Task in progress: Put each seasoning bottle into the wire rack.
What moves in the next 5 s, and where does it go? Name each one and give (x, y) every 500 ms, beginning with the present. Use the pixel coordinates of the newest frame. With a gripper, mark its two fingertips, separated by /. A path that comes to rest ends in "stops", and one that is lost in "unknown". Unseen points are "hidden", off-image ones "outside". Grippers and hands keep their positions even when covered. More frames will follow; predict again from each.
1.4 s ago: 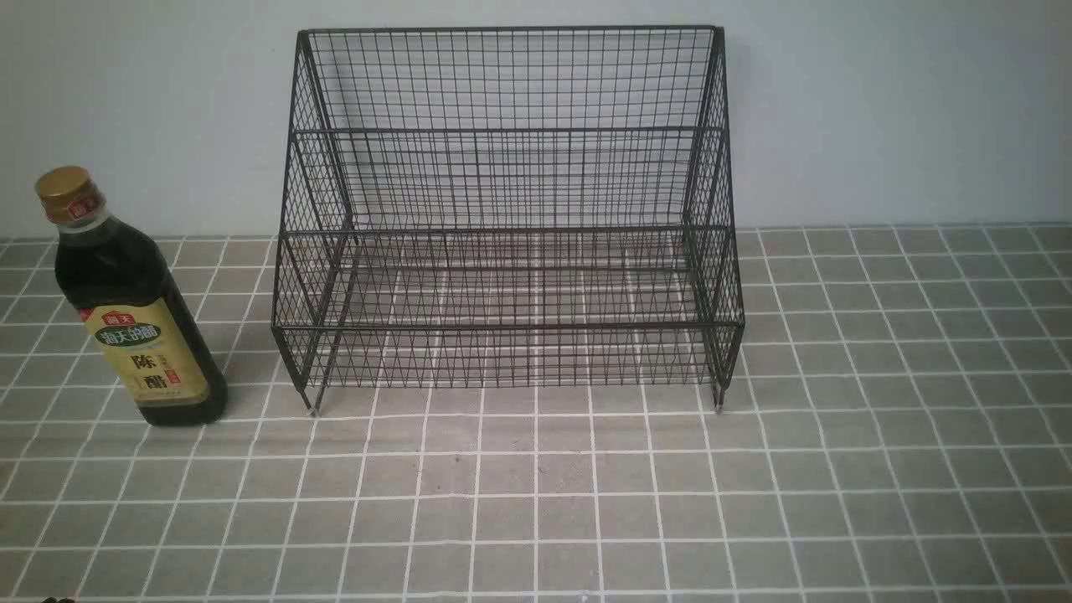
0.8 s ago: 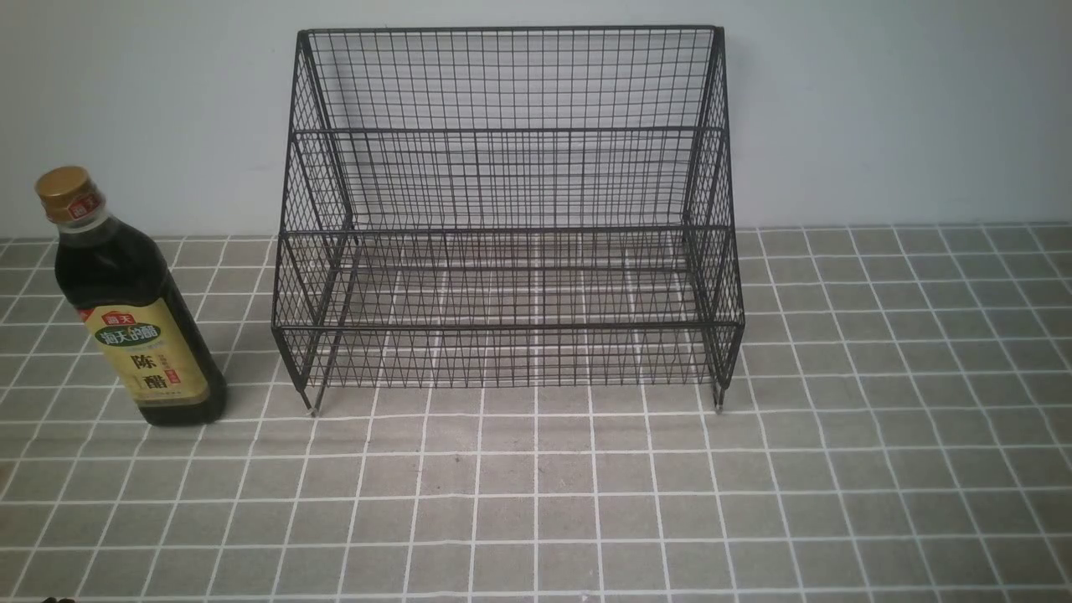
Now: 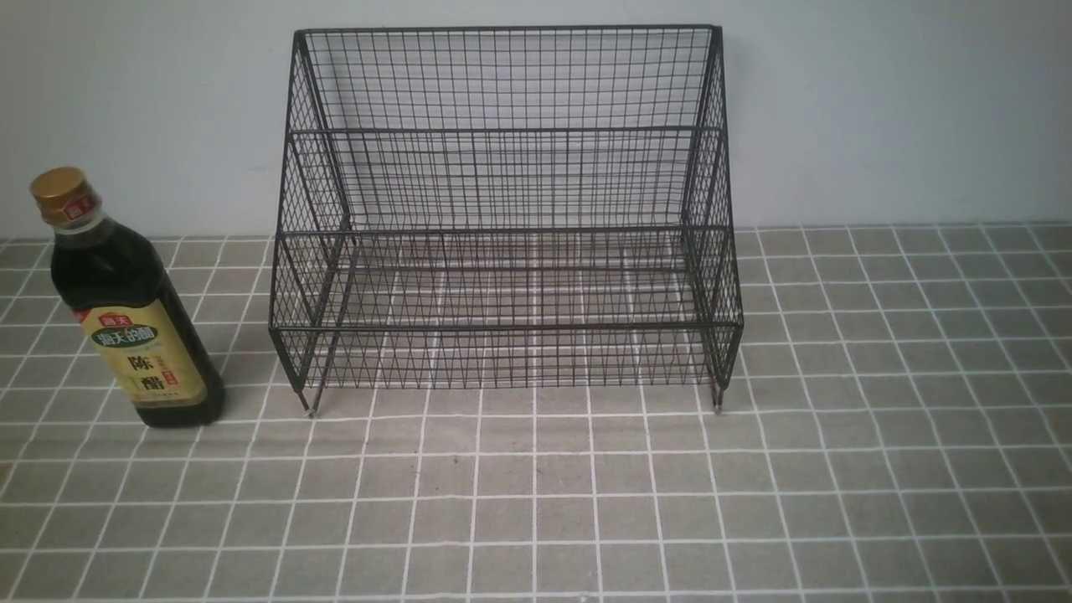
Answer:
dark vinegar bottle with gold cap: (136, 307) (136, 307) (136, 307) (132, 307) (123, 230) (158, 182) (259, 178) (312, 190) (333, 213) (354, 235) (364, 243)
robot's left gripper: outside outside/(23, 226) outside/(102, 145) (19, 205)/(106, 194) (87, 199)/(138, 194) outside outside (264, 82)/(310, 75) (292, 115)/(343, 110) (236, 42)/(325, 40) (392, 165)/(396, 165)

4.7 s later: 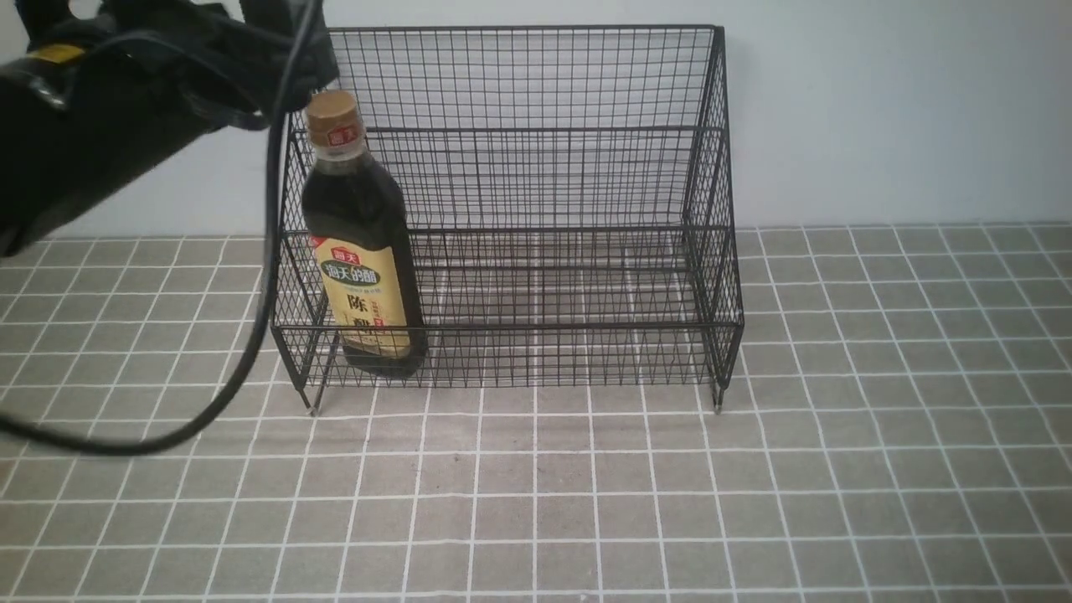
robot's left gripper: (247, 21)/(321, 18) (366, 296)/(366, 296) (380, 297)/(380, 297) (393, 279)/(393, 279) (380, 310)/(380, 310) (155, 325)/(155, 325) outside outside outside stops

